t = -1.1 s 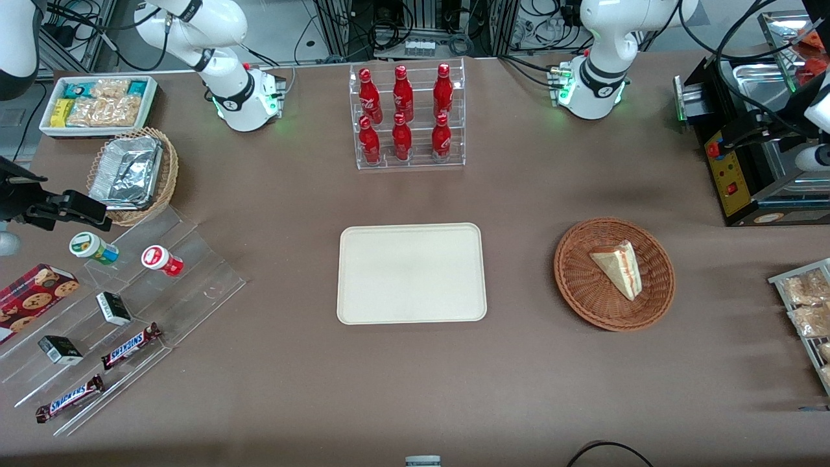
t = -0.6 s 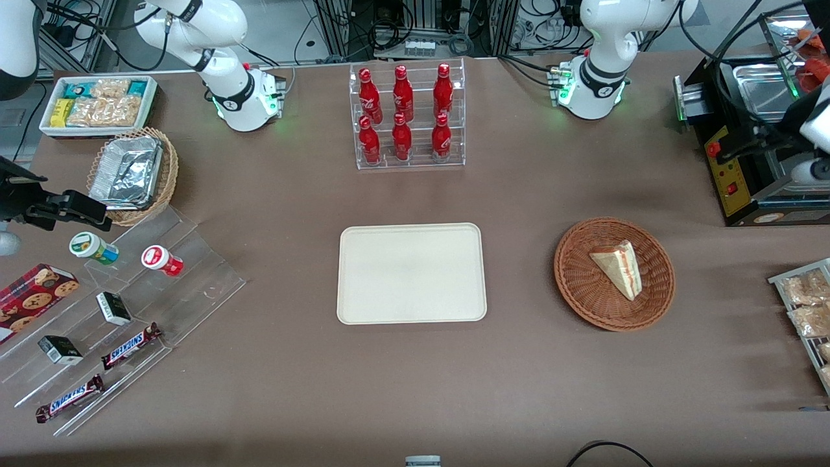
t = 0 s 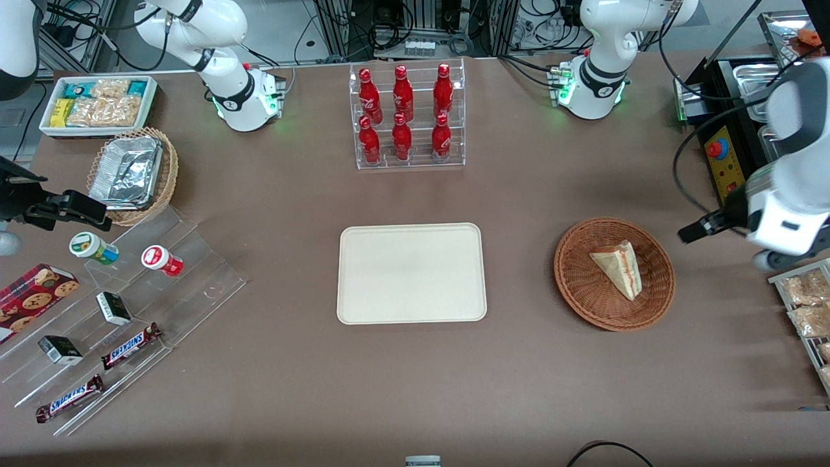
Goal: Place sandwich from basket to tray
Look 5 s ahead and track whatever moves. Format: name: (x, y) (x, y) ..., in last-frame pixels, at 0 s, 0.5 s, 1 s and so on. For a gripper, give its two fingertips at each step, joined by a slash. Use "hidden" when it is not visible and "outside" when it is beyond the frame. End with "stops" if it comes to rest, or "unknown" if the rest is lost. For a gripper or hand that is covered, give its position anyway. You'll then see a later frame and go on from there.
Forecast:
triangular sandwich: (620, 269) (620, 269) (620, 269) (620, 269) (620, 269) (621, 267) (630, 256) (613, 240) (518, 255) (464, 264) (421, 271)
gripper: (684, 236)/(724, 217) (633, 260)/(662, 238) (622, 259)/(649, 237) (617, 264)/(643, 244) (609, 266)/(635, 246) (611, 264)/(627, 251) (627, 245)/(634, 239) (607, 223)/(613, 220) (512, 229)/(518, 228) (444, 245)/(450, 245) (419, 252)/(424, 252)

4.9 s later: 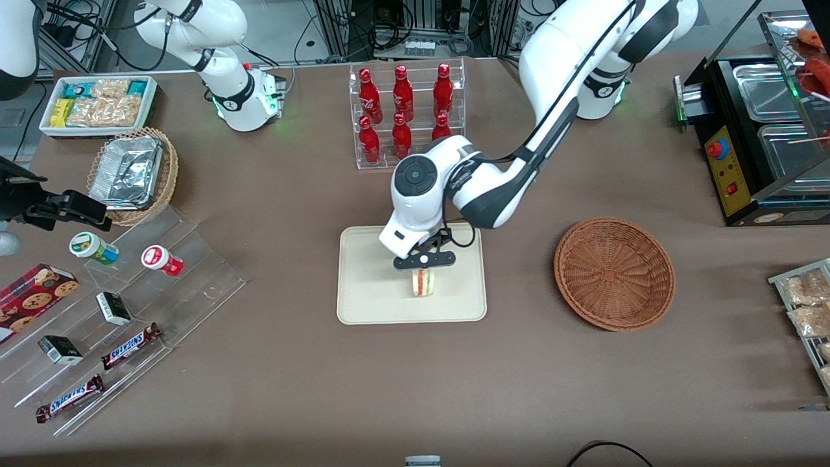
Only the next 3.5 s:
gripper: (421, 251)/(426, 250) (409, 253)/(414, 252) (403, 257)/(423, 255) (402, 260)/(439, 253) (482, 245)/(524, 226) (580, 215)/(628, 197) (677, 171)/(732, 162) (709, 127)/(766, 125)

